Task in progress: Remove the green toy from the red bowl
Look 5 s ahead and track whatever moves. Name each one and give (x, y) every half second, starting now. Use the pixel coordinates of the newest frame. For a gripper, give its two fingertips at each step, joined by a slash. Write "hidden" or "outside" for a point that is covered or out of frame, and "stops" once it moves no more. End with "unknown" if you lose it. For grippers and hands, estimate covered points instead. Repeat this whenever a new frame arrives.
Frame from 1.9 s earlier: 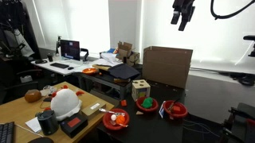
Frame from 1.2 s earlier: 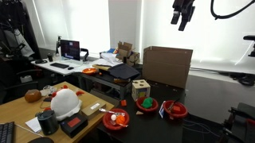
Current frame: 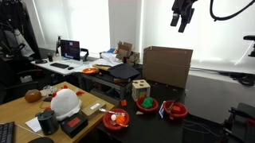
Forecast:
gripper: (179, 32)/(173, 26) (174, 44)/(166, 41) (165, 60)/(156, 60) (164, 73)/(153, 74) (166, 80)/(154, 82) (167, 85)/(156, 87) (163, 87)/(152, 89) (159, 90)/(149, 91) (155, 94)/(144, 95) (157, 101)/(146, 102) (153, 99)/(142, 99)

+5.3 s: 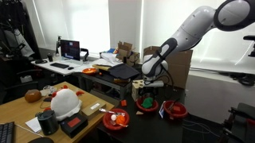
green plush toy: (147, 103) (147, 103) (148, 103) (148, 102) (145, 95) (142, 88) (146, 96) (155, 111) (166, 123) (174, 131) (169, 137)
gripper: (153, 100)/(142, 100) (154, 102)/(143, 102) (152, 103)/(145, 103) (148, 102)/(146, 102) (143, 93)/(142, 93) (144, 87)/(142, 87) (148, 93)/(147, 94) (161, 110)/(161, 110) (169, 120)/(168, 120) (178, 124)/(178, 124) (176, 136)/(176, 136)

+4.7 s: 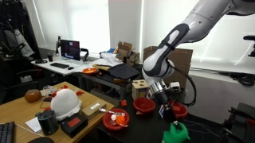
green plush toy: (176, 135) (164, 140) (154, 136) (158, 134) (159, 135) (153, 138) (149, 141) stops
gripper: (179, 130)/(179, 130) (169, 138)/(169, 138) (159, 132)/(158, 133) (165, 130)/(164, 132) (166, 127)/(165, 134) (164, 124)/(162, 132) (161, 100)/(156, 104) (159, 85)/(152, 89) (159, 76)/(149, 78) (166, 72)/(154, 74) (171, 72)/(159, 73)

